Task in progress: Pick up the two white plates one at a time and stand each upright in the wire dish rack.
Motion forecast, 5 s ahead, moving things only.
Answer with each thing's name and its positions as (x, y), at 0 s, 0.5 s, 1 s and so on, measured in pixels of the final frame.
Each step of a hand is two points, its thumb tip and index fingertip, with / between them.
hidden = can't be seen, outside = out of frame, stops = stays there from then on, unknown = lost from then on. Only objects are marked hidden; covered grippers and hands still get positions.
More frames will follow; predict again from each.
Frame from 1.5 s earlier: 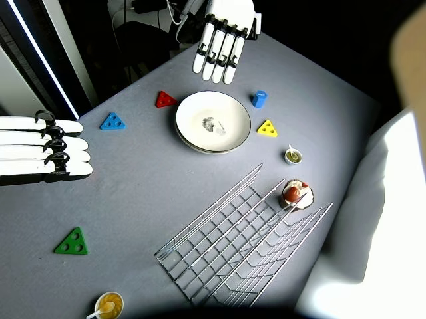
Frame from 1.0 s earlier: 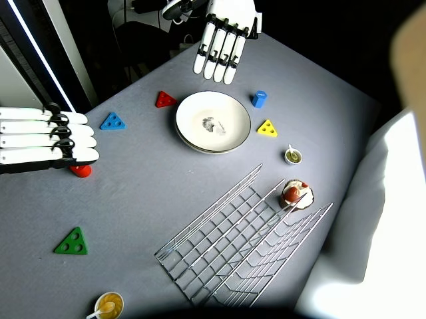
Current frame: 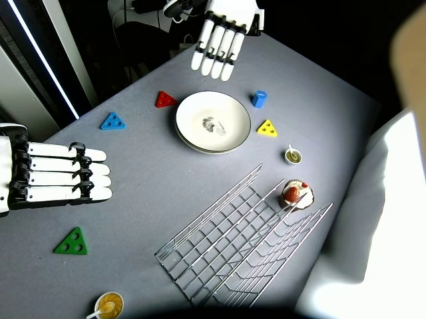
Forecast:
white plate with central print: (213, 122) (213, 122) (213, 122) (213, 122) (213, 122) (213, 122) (213, 121) (213, 122) (209, 131) (204, 133) (204, 133)
left robot hand: (37, 161)/(106, 156) (37, 160)/(107, 156) (38, 160)/(107, 156) (38, 160)/(107, 156) (38, 160)/(108, 157) (39, 160)/(108, 157) (39, 160)/(108, 157) (58, 161)/(123, 156) (106, 159)/(167, 142) (120, 163)/(178, 139) (131, 168)/(194, 130)
right robot hand: (165, 13)/(194, 70) (170, 19)/(199, 74) (175, 25)/(203, 78) (179, 31)/(207, 83) (180, 42)/(207, 92) (180, 51)/(207, 100) (181, 57)/(208, 105) (179, 63)/(206, 109) (170, 70)/(198, 118) (161, 74)/(189, 124) (161, 75)/(189, 124)

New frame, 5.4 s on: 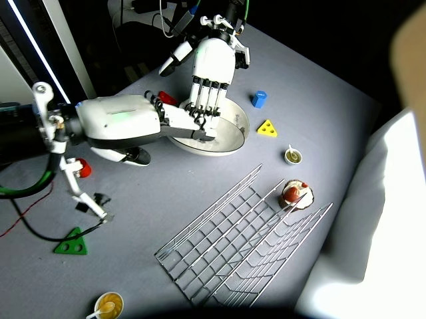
white plate with central print: (204, 133) (204, 133) (204, 133) (203, 134) (200, 133) (196, 129) (196, 131) (204, 130) (213, 131) (227, 150) (243, 186)
left robot hand: (149, 160)/(205, 122) (163, 156)/(214, 120) (175, 157)/(223, 125) (180, 156)/(217, 128) (179, 151)/(201, 129) (173, 137)/(198, 117) (174, 129)/(202, 108) (185, 123)/(217, 102) (196, 120)/(227, 104) (210, 132)/(243, 122) (227, 163)/(261, 159)
right robot hand: (160, 75)/(189, 124) (160, 75)/(189, 124) (160, 75)/(189, 124) (160, 76)/(189, 124) (163, 73)/(194, 122) (183, 63)/(218, 111) (203, 55)/(242, 100) (215, 45)/(254, 92) (219, 42)/(258, 90) (218, 45)/(258, 91) (219, 46)/(260, 90)

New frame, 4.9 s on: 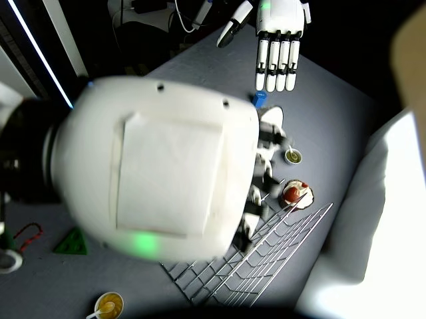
white plate with central print: (242, 181) (246, 205) (254, 225) (263, 226) (259, 227) hidden hidden hidden (262, 226) stops
white plate with ginkgo leaf print: hidden (212, 124) (212, 124) (212, 124) (212, 124) (212, 124) (212, 124) (212, 124) (212, 124) (213, 119) (214, 114)
left robot hand: (225, 158)/(260, 153) (233, 183)/(266, 183) (245, 198)/(277, 206) (257, 201)/(288, 213) (250, 209)/(277, 221) (261, 175)/(308, 207) (272, 140)/(340, 194) (237, 125)/(304, 147) (190, 114)/(250, 92) (177, 121)/(234, 97) (164, 128)/(217, 102)
right robot hand: (218, 47)/(259, 90) (220, 45)/(264, 89) (226, 45)/(274, 86) (206, 38)/(240, 84) (198, 34)/(226, 82) (192, 35)/(218, 84) (186, 36)/(209, 85) (185, 43)/(207, 90) (184, 53)/(208, 95) (184, 55)/(206, 99) (183, 57)/(205, 103)

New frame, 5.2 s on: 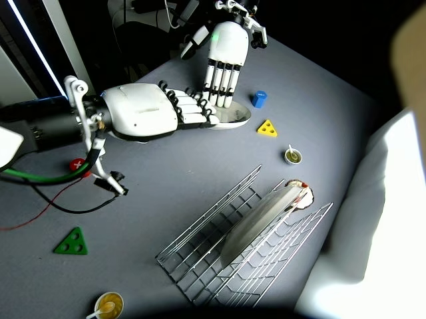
white plate with ginkgo leaf print: (214, 112) (215, 113) (216, 113) (216, 113) (215, 113) (212, 115) (209, 121) (205, 124) (200, 126) (205, 129) (209, 142)
left robot hand: (158, 130)/(210, 104) (172, 132)/(222, 95) (182, 135)/(229, 91) (189, 138)/(232, 96) (195, 137)/(226, 107) (196, 133)/(214, 114) (186, 133)/(205, 113) (179, 128)/(204, 108) (173, 123)/(203, 104) (177, 118)/(211, 102) (188, 128)/(224, 115)
right robot hand: (182, 58)/(204, 104) (182, 58)/(204, 105) (182, 58)/(204, 105) (182, 58)/(204, 105) (183, 59)/(204, 105) (184, 59)/(207, 105) (191, 56)/(218, 101) (201, 55)/(234, 98) (212, 53)/(250, 96) stops

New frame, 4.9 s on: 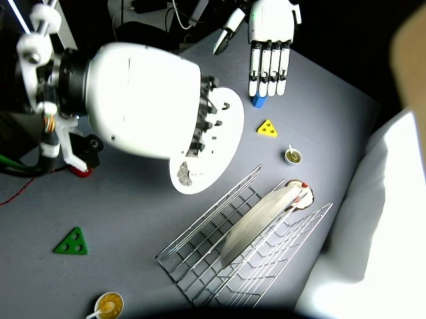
white plate with ginkgo leaf print: (206, 141) (219, 149) (224, 148) (228, 148) (236, 173) (240, 177) (240, 181) (240, 191) (240, 199) (235, 207) (233, 210)
left robot hand: (185, 126)/(221, 113) (198, 133)/(236, 122) (204, 130)/(243, 119) (210, 126)/(250, 116) (220, 150)/(253, 153) (226, 157)/(260, 161) (226, 159)/(260, 166) (224, 167)/(259, 176) (223, 174)/(257, 185) (219, 183)/(249, 195) (226, 171)/(260, 195)
right robot hand: (214, 54)/(252, 96) (214, 54)/(252, 96) (215, 54)/(251, 96) (215, 53)/(251, 96) (208, 56)/(242, 98) (202, 48)/(234, 93) (205, 46)/(238, 90) (200, 44)/(232, 90) (194, 44)/(225, 91) (187, 45)/(216, 93) (184, 46)/(214, 93)

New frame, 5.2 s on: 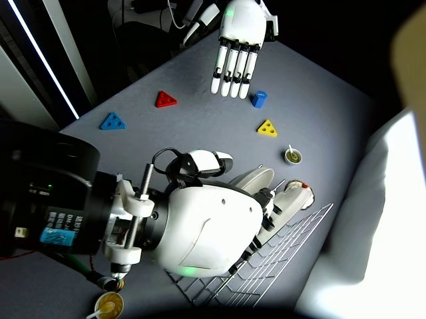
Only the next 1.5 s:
left robot hand: (232, 161)/(270, 193) (248, 123)/(306, 174) (201, 119)/(275, 134) (153, 114)/(244, 93)

